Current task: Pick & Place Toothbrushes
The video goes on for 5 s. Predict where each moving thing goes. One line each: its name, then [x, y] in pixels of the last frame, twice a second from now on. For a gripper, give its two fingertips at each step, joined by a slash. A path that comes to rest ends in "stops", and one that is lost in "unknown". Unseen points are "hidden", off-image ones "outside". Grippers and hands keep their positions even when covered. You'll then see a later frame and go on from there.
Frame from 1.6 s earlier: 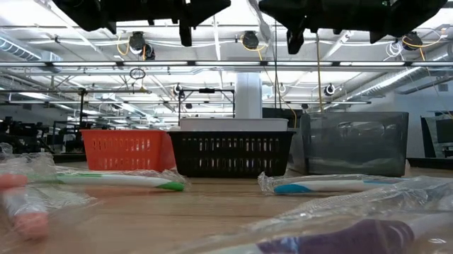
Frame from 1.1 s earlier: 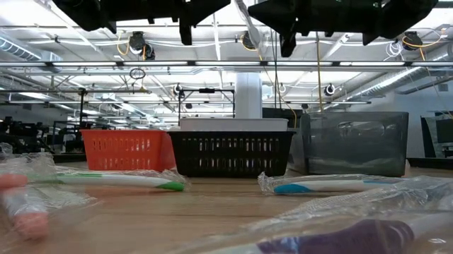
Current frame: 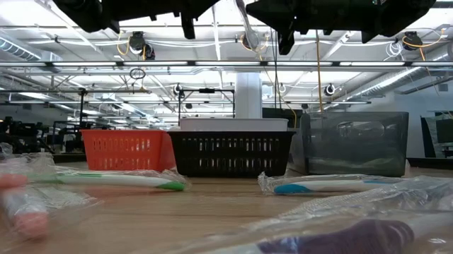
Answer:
wrapped white and purple toothbrush: [246, 20] [247, 20] [247, 20] [246, 20] [245, 22] [244, 25] [244, 28] [233, 51] [222, 74] [217, 95] [219, 106]
robot's left gripper: outside [232, 2]/outside [229, 11]/outside [245, 5]/outside [249, 3]/outside outside outside [239, 46]/[239, 44] [230, 74]/[230, 74] [231, 93]/[231, 92] [228, 96]/[233, 92]
robot's right gripper: [246, 19]/[246, 19] [246, 19]/[246, 19] [246, 19]/[246, 19] [246, 21]/[246, 21] [246, 22]/[246, 22] [246, 22]/[246, 22] [246, 23]/[246, 23] [250, 48]/[250, 48] [254, 63]/[254, 63] [255, 67]/[255, 67] [255, 67]/[255, 67]

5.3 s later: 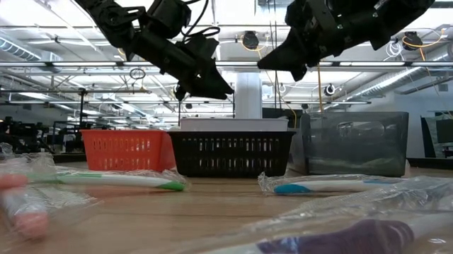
wrapped white and pink toothbrush: [403, 168] [403, 168] [403, 168] [403, 168] [403, 168] [403, 168] [403, 168] [406, 169] [410, 154] [370, 117] [300, 71]
robot's left gripper: [227, 97]/[232, 93] [224, 103]/[229, 98] [226, 102]/[230, 98] [227, 101]/[231, 96] [228, 100]/[233, 94] [229, 98]/[234, 93] [229, 98]/[234, 93] [229, 98]/[234, 93] [231, 95]/[236, 89] [236, 85]/[241, 78] [249, 49]/[252, 42]
robot's right gripper: [258, 75]/[258, 75] [292, 90]/[292, 90] [341, 109]/[341, 109] [392, 138]/[392, 138] [407, 153]/[407, 153] [415, 165]/[408, 161] [412, 174]/[403, 169] [410, 179]/[408, 178] [421, 161]/[421, 161] [371, 108]/[371, 108] [284, 51]/[284, 51]

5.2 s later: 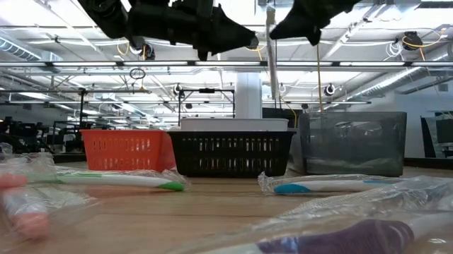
wrapped white and pink toothbrush: [272, 53] [258, 42] [252, 37] [250, 34] [250, 32] [249, 35] [223, 41] [181, 56] [147, 77] [136, 100] [137, 119]
robot's left gripper: [251, 41]/[254, 35] [251, 37]/[254, 32] [251, 37]/[254, 32] [250, 39]/[254, 34] [250, 37]/[253, 34] [251, 37]/[252, 37] [233, 45]/[233, 45] [175, 60]/[175, 60] [150, 79]/[150, 79] [137, 106]/[139, 104] [135, 109]/[140, 104]
robot's right gripper: [270, 45]/[270, 45] [250, 32]/[250, 32] [245, 22]/[245, 22] [244, 18]/[244, 18] [244, 15]/[244, 15] [245, 19]/[245, 19] [247, 23]/[247, 32] [251, 35]/[252, 45] [252, 37]/[252, 46] stops

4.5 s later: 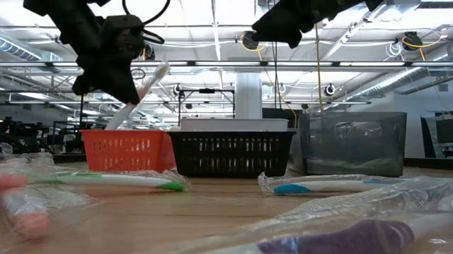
wrapped white and pink toothbrush: [136, 100] [137, 119] [138, 138] [138, 142] stops
wrapped white and green toothbrush: [25, 164] [25, 164] [25, 164] [25, 164] [25, 164] [25, 164] [28, 164] [47, 150] [84, 113] [121, 76] [169, 40]
robot's left gripper: [137, 106]/[139, 104] [135, 109]/[140, 104] [130, 110]/[138, 99] [65, 120]/[61, 116] [58, 137]/[45, 138] [44, 154]/[26, 159] [36, 160]/[17, 165] [27, 163]/[26, 163] [45, 133]/[45, 134] [110, 72]/[110, 72] outside

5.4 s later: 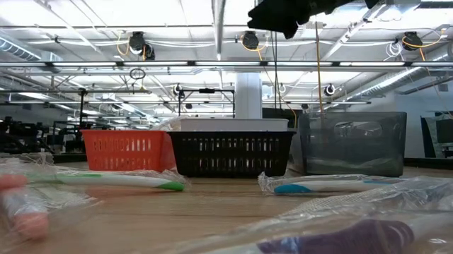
wrapped white and green toothbrush: [220, 11] [237, 15] [255, 20] [270, 36] [285, 55] [313, 90] [327, 112] [332, 134] [336, 149] [338, 154] [338, 154]
robot's left gripper: outside outside outside outside [240, 11]/[244, 7] [223, 35]/[225, 32] [218, 39]/[219, 36] [218, 39]/[219, 36] [218, 39]/[219, 36] [211, 46]/[212, 43] [205, 52]/[207, 48]
robot's right gripper: [249, 25]/[248, 33] [246, 13]/[245, 22] [248, 23]/[247, 25] [250, 33]/[250, 35] [269, 61]/[270, 63] [301, 100]/[301, 101] [319, 130]/[320, 131] [325, 139]/[328, 142] [324, 118]/[325, 123] [402, 91]/[403, 103] outside

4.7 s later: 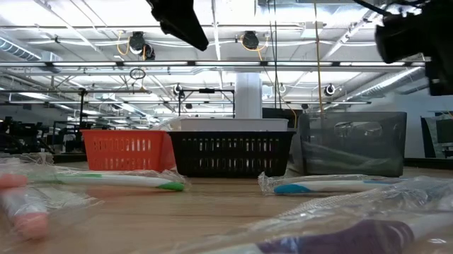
robot's left gripper: [206, 50]/[208, 46] [199, 64]/[202, 61] [198, 72]/[201, 68] [204, 63]/[206, 58] [205, 60]/[208, 55] [204, 56]/[205, 50] stops

